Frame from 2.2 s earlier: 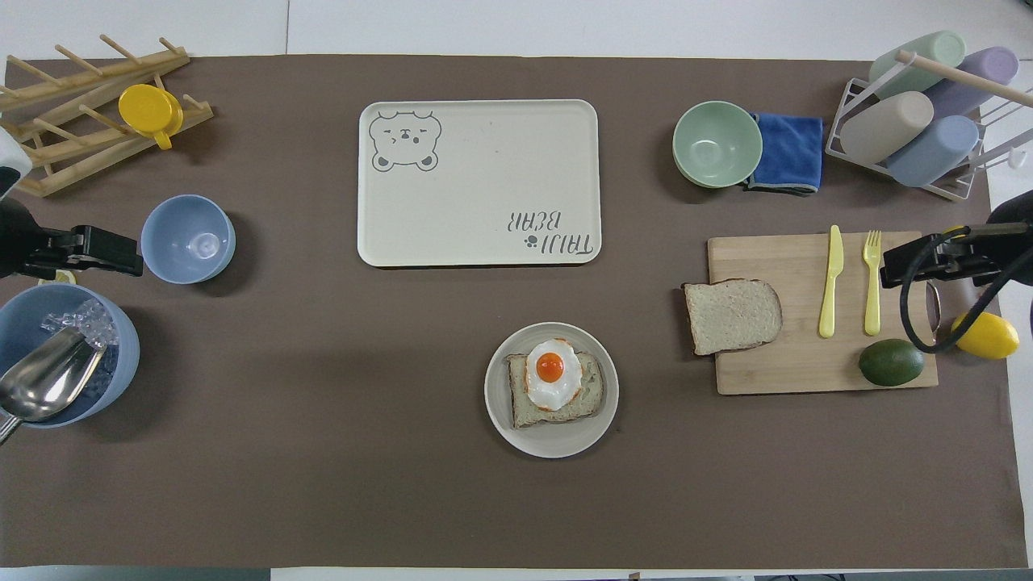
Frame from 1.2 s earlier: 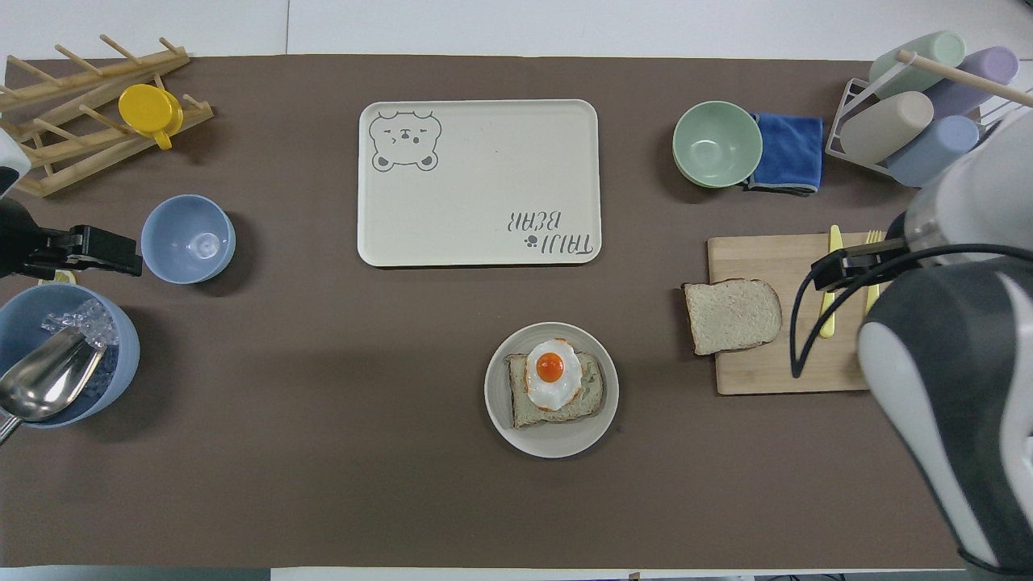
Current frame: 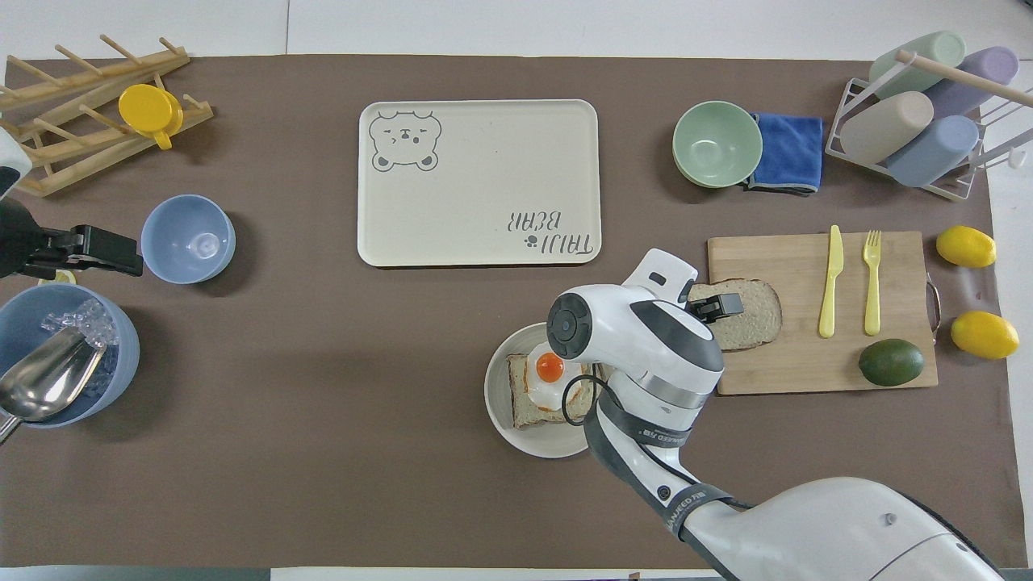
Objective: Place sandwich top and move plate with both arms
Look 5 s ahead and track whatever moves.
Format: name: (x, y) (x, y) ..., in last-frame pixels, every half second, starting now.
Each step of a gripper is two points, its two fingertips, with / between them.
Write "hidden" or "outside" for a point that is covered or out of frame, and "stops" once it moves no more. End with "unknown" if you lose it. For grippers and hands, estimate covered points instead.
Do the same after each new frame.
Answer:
plain bread slice: (731, 316) (733, 316) (732, 317) (691, 338) (624, 374) (589, 375) (561, 384) stops
robot's left gripper: (133, 264)/(51, 268) (133, 264)/(51, 268) (131, 264)/(49, 268) (129, 264)/(47, 269) (129, 264)/(47, 269) (131, 264)/(48, 268) (130, 264)/(48, 269) (129, 264)/(46, 269) (128, 264)/(46, 269) (134, 264)/(52, 271) (190, 272)/(115, 280)
robot's right gripper: (736, 304)/(683, 319) (730, 314)/(702, 322) (735, 307)/(726, 310) (714, 368)/(707, 370) (635, 374)/(627, 376) (582, 378)/(575, 380) (567, 382)/(561, 384) (563, 379)/(546, 384) (573, 379)/(518, 392) (571, 360)/(508, 366) (722, 300)/(644, 297)

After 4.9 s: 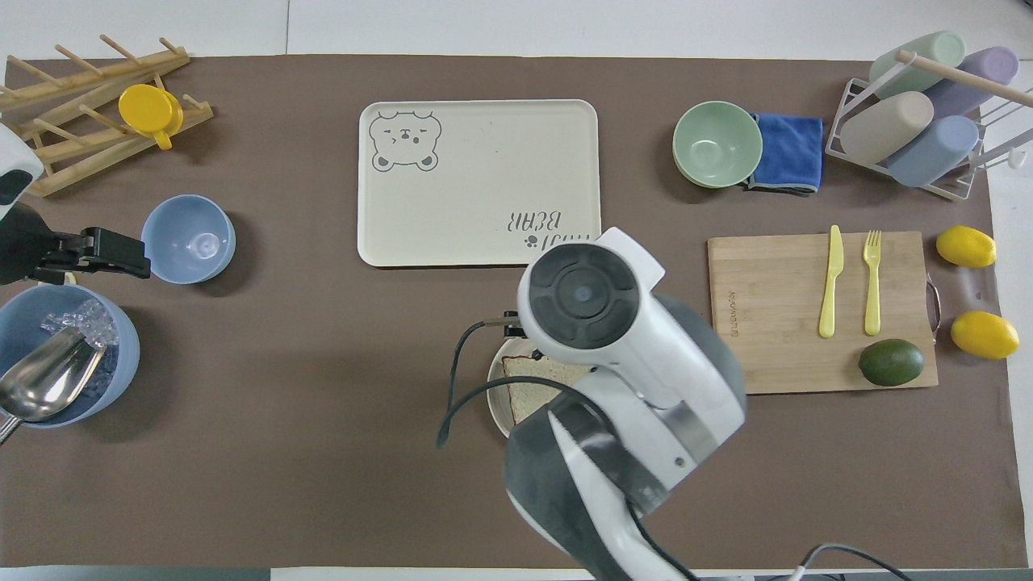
robot's left gripper: (168, 270)/(90, 278) (287, 288)/(216, 293) (394, 320)/(330, 321) (441, 343)/(380, 340) (479, 367)/(424, 363) (495, 376)/(446, 372) (507, 382)/(464, 378) (504, 382)/(471, 379) (501, 381)/(476, 379) (494, 380)/(486, 380) (492, 379)/(490, 379)
robot's right gripper: (675, 307)/(599, 305) (861, 288)/(778, 285) (919, 269)/(839, 266) (958, 267)/(879, 262) (940, 254)/(856, 258) (946, 250)/(861, 254) (949, 248)/(863, 253) (961, 249)/(875, 252) (968, 242)/(881, 243) (975, 236)/(887, 236) (975, 237)/(887, 236)

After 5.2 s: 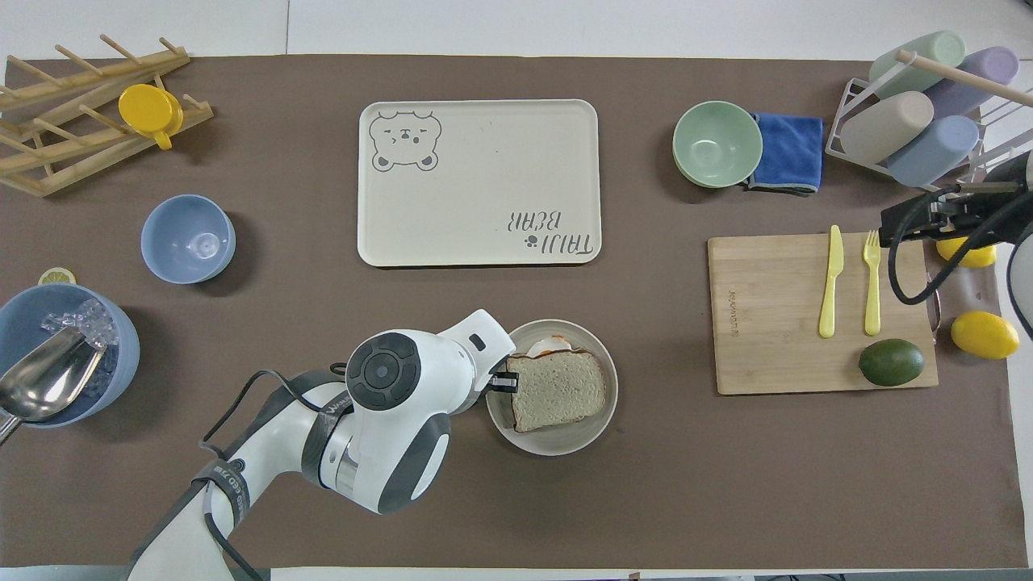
plain bread slice: (557, 389) (534, 344) (496, 252) (476, 193) (476, 177) (478, 175) (480, 180) stops
round white plate: (550, 387) (529, 343) (493, 256) (473, 196) (473, 179) (475, 177) (476, 182) stops
fried egg: (550, 371) (527, 327) (489, 238) (470, 180) (470, 164) (472, 162) (474, 168) stops
bread slice with egg topping: (555, 387) (532, 343) (494, 254) (475, 196) (475, 180) (477, 178) (478, 183) stops
robot's left gripper: (492, 377)/(490, 377) (467, 342)/(464, 342) (422, 261)/(420, 262) (406, 207)/(404, 208) (410, 189)/(407, 190) (414, 190)/(412, 191) (422, 198)/(417, 200) (421, 181)/(375, 196) (295, 164)/(234, 183) (189, 214)/(113, 234) (167, 275)/(85, 291)

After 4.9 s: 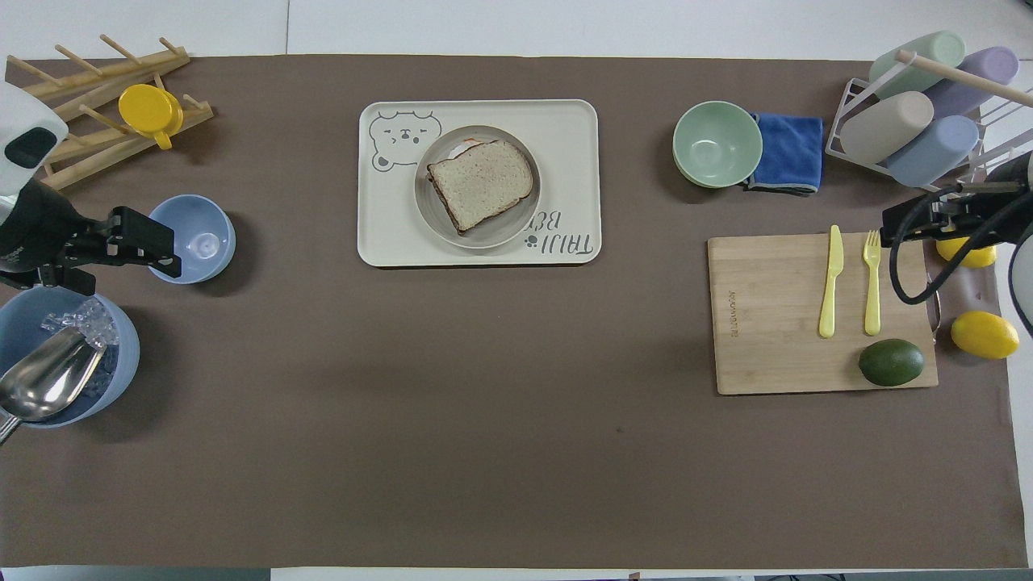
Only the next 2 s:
robot's left gripper: (172, 265)/(91, 283) (159, 266)/(78, 271) (154, 297)/(71, 302) (151, 282)/(68, 287) (148, 281)/(65, 286)

